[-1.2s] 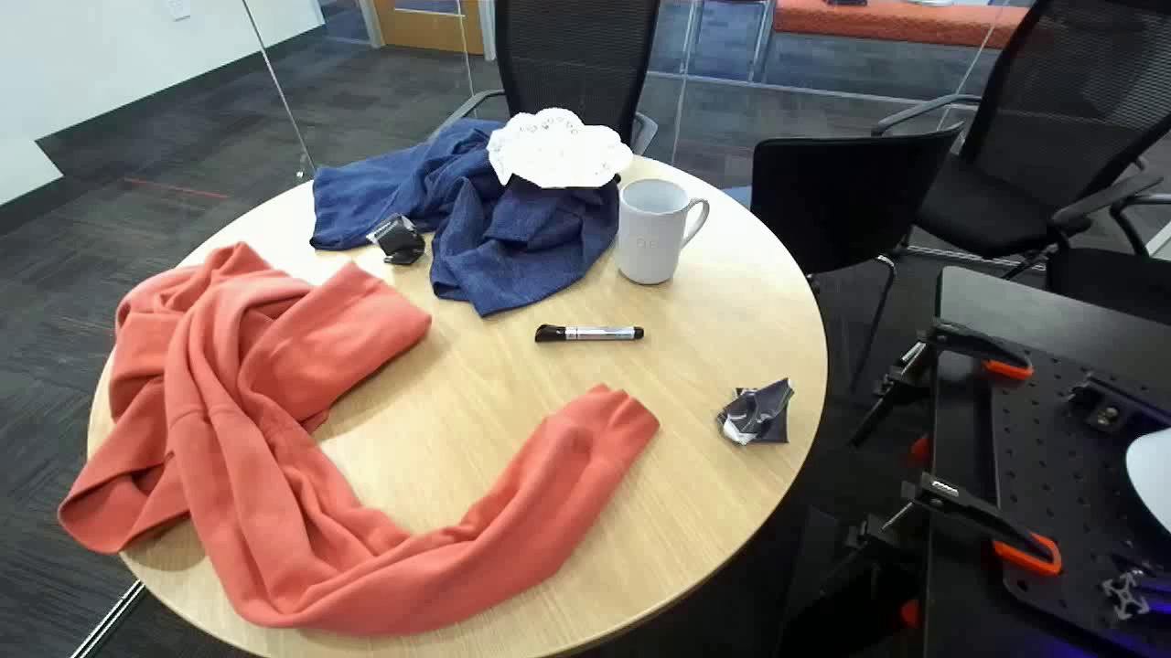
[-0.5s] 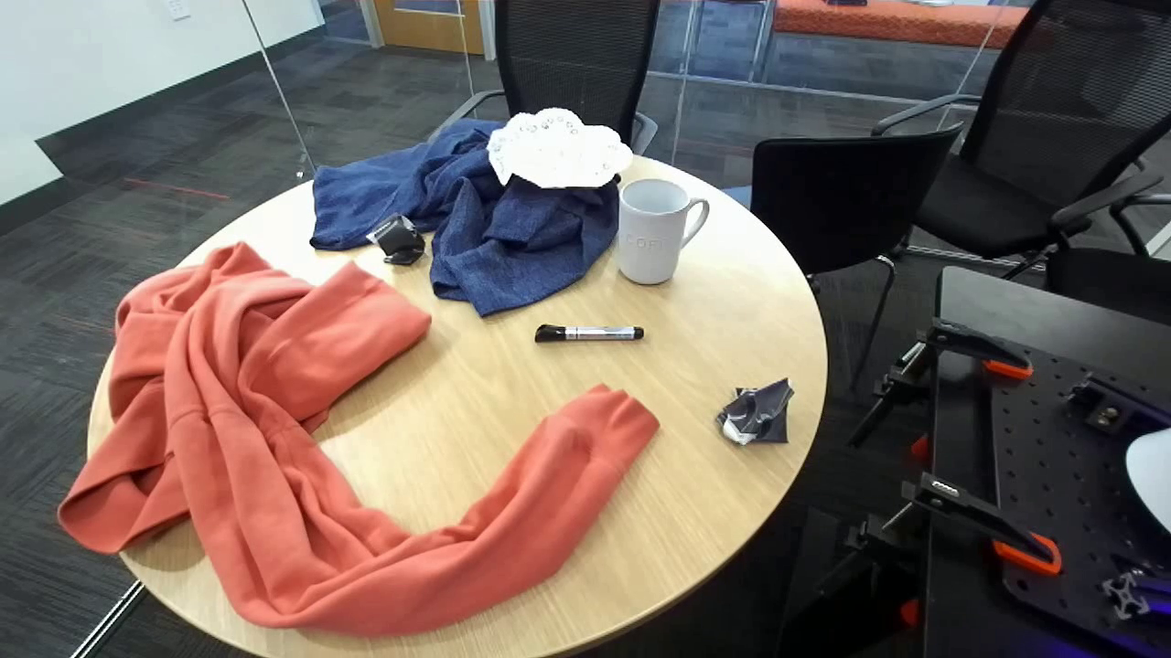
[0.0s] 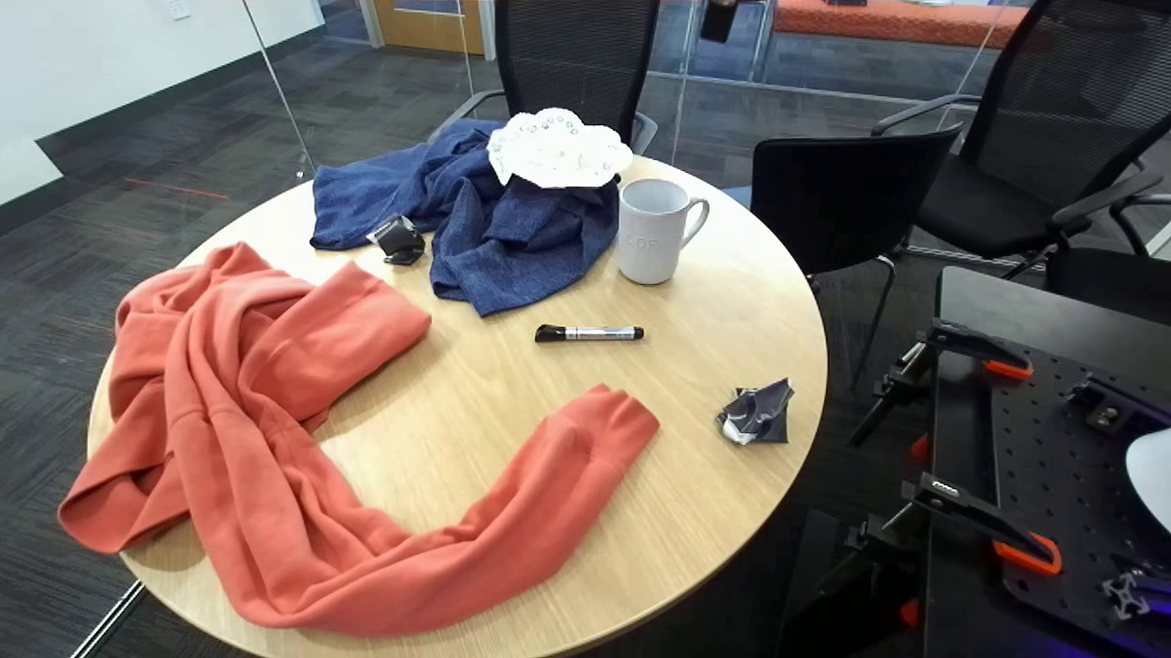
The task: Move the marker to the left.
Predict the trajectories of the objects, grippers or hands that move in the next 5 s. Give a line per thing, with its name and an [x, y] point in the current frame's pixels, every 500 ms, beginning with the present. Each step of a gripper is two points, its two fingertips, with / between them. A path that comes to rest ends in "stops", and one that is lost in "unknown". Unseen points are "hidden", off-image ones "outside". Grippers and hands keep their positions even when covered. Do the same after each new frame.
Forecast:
black and silver marker: [589, 333] [589, 333] [589, 333] [589, 333] [589, 333] [589, 333] [589, 333] [589, 333] [582, 336] [571, 340] [532, 348]
gripper: [709, 20]/[707, 42] [629, 114]/[632, 155] [597, 195]/[605, 243] [585, 247]/[597, 296] [577, 275]/[590, 324] [578, 281]/[592, 329] [581, 299]/[597, 348] [584, 305]/[600, 352] [586, 325]/[594, 352] [579, 337]/[582, 347] [526, 343]/[532, 353]

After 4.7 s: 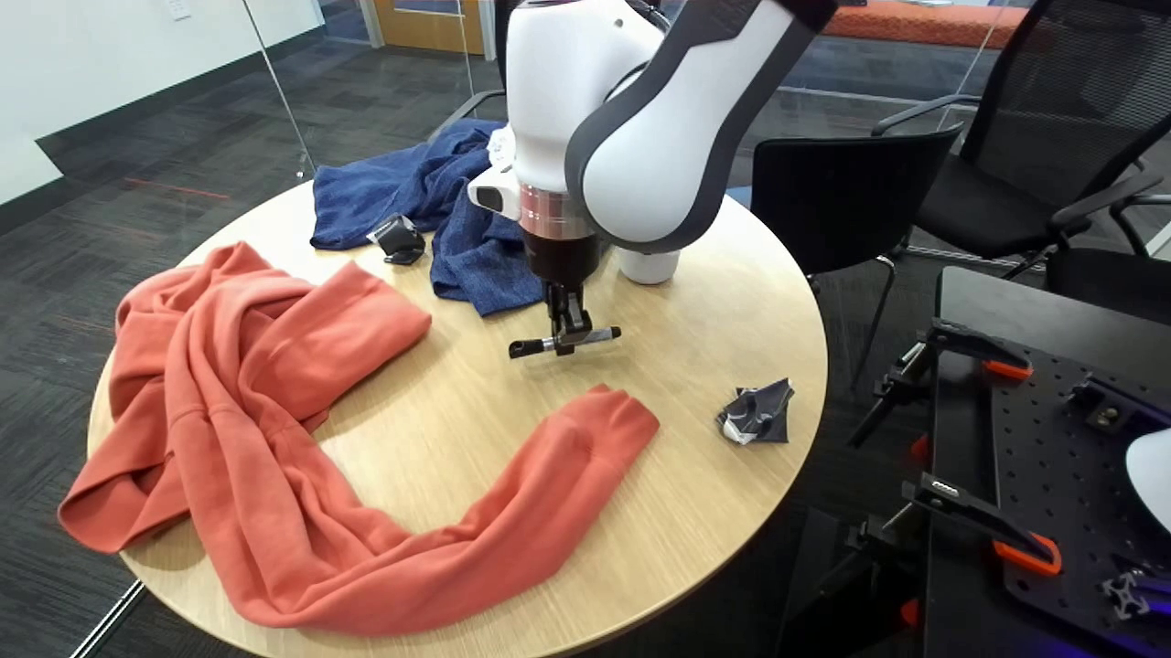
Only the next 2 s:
black and silver marker: [565, 342] [502, 353] [460, 375] [449, 401] [446, 403]
gripper: [560, 340]/[564, 350] [498, 348]/[505, 358] [453, 373]/[463, 382] [443, 395]/[456, 406] [403, 371]/[450, 407]

